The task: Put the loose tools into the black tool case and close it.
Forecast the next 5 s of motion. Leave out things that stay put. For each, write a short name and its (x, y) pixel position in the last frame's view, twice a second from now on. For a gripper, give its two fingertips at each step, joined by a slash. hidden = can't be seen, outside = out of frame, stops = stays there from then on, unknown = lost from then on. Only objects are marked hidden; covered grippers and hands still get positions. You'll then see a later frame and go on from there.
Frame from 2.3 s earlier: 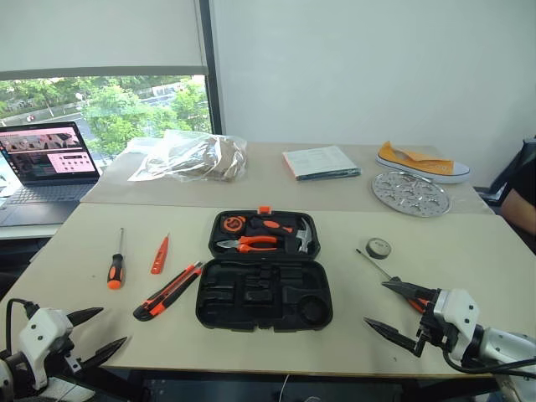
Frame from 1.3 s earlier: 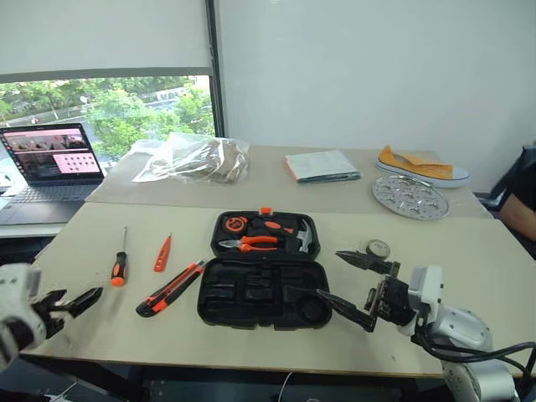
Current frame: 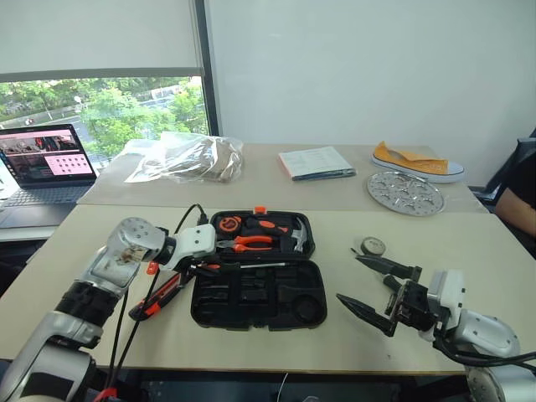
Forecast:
black and orange screwdriver: (236, 267) (240, 266) (242, 270) (245, 271) stops
black and orange screwdriver: (400, 288) (400, 288) (400, 288) (400, 288) (400, 288) (400, 288) (405, 288) (409, 288) (312, 271) (280, 276) (276, 279)
left gripper: (238, 264)/(240, 268) (242, 263)/(244, 268) (245, 264)/(247, 270) (247, 264)/(249, 270) (250, 265)/(251, 269) (209, 250)/(214, 268) (192, 264)/(198, 294) (174, 278)/(183, 319) (175, 278)/(186, 316) (172, 282)/(185, 319) (171, 282)/(184, 318)
right gripper: (355, 257)/(336, 294) (356, 258)/(336, 295) (356, 264)/(337, 301) (356, 267)/(337, 304) (359, 267)/(338, 303) (428, 300)/(400, 329) (419, 294)/(403, 312) (410, 288)/(406, 296) (316, 270)/(318, 280) (289, 270)/(291, 282) (284, 266)/(285, 282)

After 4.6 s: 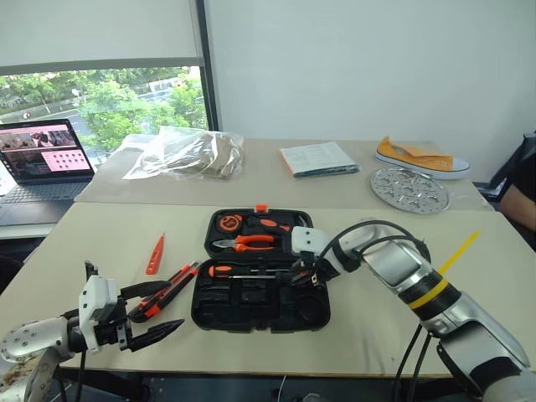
orange voltage tester pen: (160, 255) (160, 255) (160, 255) (160, 255) (160, 255) (160, 255) (159, 255) (157, 254) (182, 239) (227, 281) (235, 290)
left gripper: (172, 283)/(185, 320) (171, 282)/(184, 318) (169, 281)/(182, 316) (169, 281)/(183, 316) (168, 281)/(183, 317) (71, 314)/(102, 332) (77, 283)/(106, 289) (145, 264)/(145, 279) (175, 244)/(176, 252) (211, 280)/(214, 287) (219, 289)/(223, 296)
right gripper: (289, 271)/(291, 283) (282, 264)/(284, 282) (276, 257)/(277, 280) (268, 265)/(268, 279) (260, 275)/(260, 279) (317, 262)/(311, 293) (342, 241)/(330, 277) (327, 231)/(315, 269) (334, 238)/(322, 277) (339, 249)/(328, 288) (340, 252)/(328, 292)

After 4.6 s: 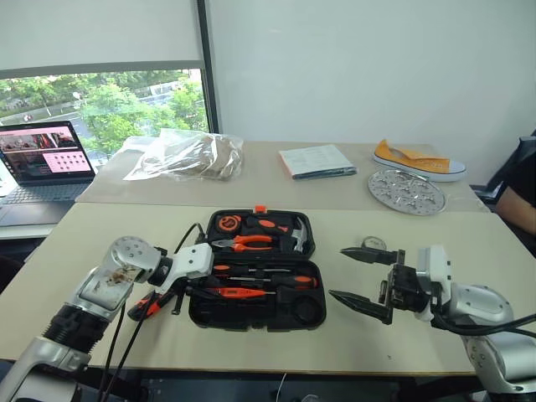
left gripper: (219, 290)/(222, 297) (219, 288)/(224, 296) (219, 287)/(226, 295) (232, 269)/(231, 288) (235, 278)/(236, 284) (235, 283)/(237, 289) (240, 281)/(241, 286) (240, 282)/(234, 294) (193, 272)/(197, 282) (83, 305)/(110, 318) (122, 294)/(144, 308)
right gripper: (340, 251)/(328, 291) (340, 253)/(328, 292) (339, 254)/(328, 294) (339, 255)/(328, 294) (338, 256)/(327, 294) (338, 257)/(327, 296) (338, 259)/(326, 296) (336, 260)/(324, 297) (339, 256)/(328, 294) (340, 266)/(331, 306) (333, 262)/(323, 302)

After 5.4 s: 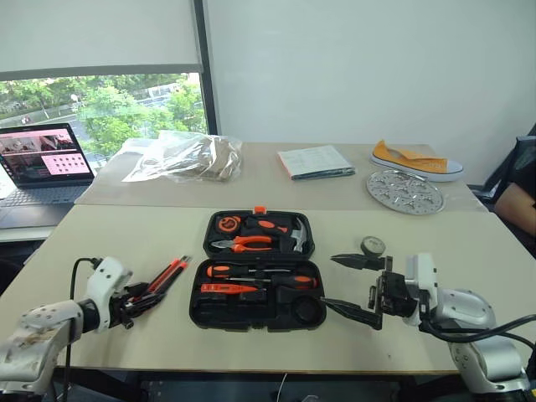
orange and black utility knife: (157, 286) (220, 293) (245, 303) (243, 308) (245, 312) (248, 312) stops
roll of black tape: (378, 248) (378, 248) (378, 248) (378, 248) (378, 248) (378, 248) (378, 248) (378, 248) (378, 248) (368, 250) (345, 255)
left gripper: (149, 284)/(165, 296) (208, 292)/(215, 307) (226, 300)/(232, 316) (224, 301)/(228, 319) (240, 282)/(240, 326) (240, 294)/(241, 301) (252, 300)/(253, 305) (252, 304)/(252, 309) (195, 270)/(204, 293) (180, 252)/(191, 283) (189, 259)/(199, 292)
right gripper: (330, 258)/(319, 298) (335, 261)/(326, 304) (337, 266)/(326, 308) (337, 263)/(326, 304) (338, 263)/(327, 303) (338, 260)/(327, 300) (341, 264)/(330, 302) (351, 264)/(338, 301) (399, 254)/(378, 282) (394, 241)/(373, 261) (358, 253)/(346, 267)

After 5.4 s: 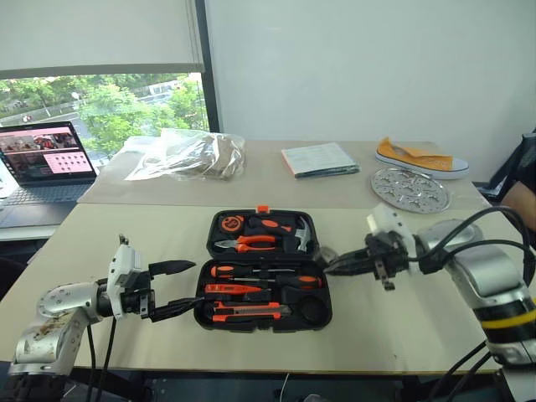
black and orange screwdriver: (247, 271) (247, 271) (247, 271) (247, 271) (247, 275) (246, 285) (246, 285) (246, 285) (246, 283) (245, 281) hidden
black and orange screwdriver: (281, 281) (281, 281) (281, 281) (281, 281) (285, 286) (286, 298) (286, 298) (286, 298) (285, 295) (285, 291) hidden
orange voltage tester pen: (234, 287) (234, 287) (234, 287) (234, 287) (234, 293) (232, 303) (232, 303) (232, 303) (232, 301) (233, 297) hidden
orange and black utility knife: (251, 311) (251, 311) (251, 311) (251, 311) (250, 317) (247, 331) (247, 331) (247, 331) (248, 327) (248, 321) hidden
roll of black tape: (326, 259) (313, 299) (315, 309) (313, 310) (313, 317) (313, 332) (313, 332) (313, 332) (314, 326) (314, 318) hidden
black tool case: (262, 272) (262, 272) (262, 272) (262, 272) (264, 276) (264, 288) (264, 288) (264, 288) (263, 285) (264, 280) (267, 288)
left gripper: (196, 264)/(205, 299) (198, 270)/(205, 305) (179, 266)/(191, 297) (195, 253)/(200, 261) (212, 260)/(213, 266) (196, 262)/(203, 270) (206, 252)/(208, 258) (214, 249)/(214, 255) (213, 247)/(213, 253) (205, 245)/(206, 252) (196, 247)/(200, 257)
right gripper: (329, 262)/(323, 271) (314, 303)/(308, 314) (319, 287)/(321, 308) (320, 259)/(321, 267) (316, 265)/(317, 270) (337, 276)/(335, 283) (317, 259)/(316, 265) (312, 252)/(312, 257) (313, 250)/(313, 255) (318, 256)/(318, 263) (334, 280)/(334, 292)

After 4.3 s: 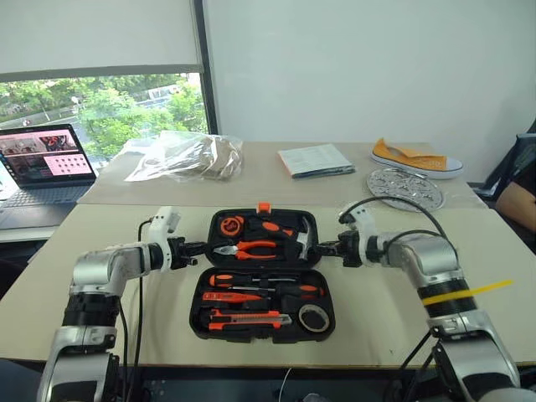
black tool case: (263, 277) (266, 285) (268, 292) (270, 295) (269, 288) stops
left gripper: (209, 244)/(209, 250) (200, 246)/(202, 255) (190, 248)/(196, 260) (197, 246)/(200, 252) (205, 257)/(206, 261) (227, 243)/(227, 246) (260, 259)/(260, 262) stops
right gripper: (312, 246)/(312, 251) (328, 271)/(328, 281) (343, 295)/(343, 310) (345, 328)/(344, 336) (322, 309)/(321, 314) (326, 324)/(326, 327) (304, 324)/(304, 328) (294, 321)/(294, 325) (293, 333)/(293, 336) (284, 320)/(284, 323) (285, 317)/(285, 320)

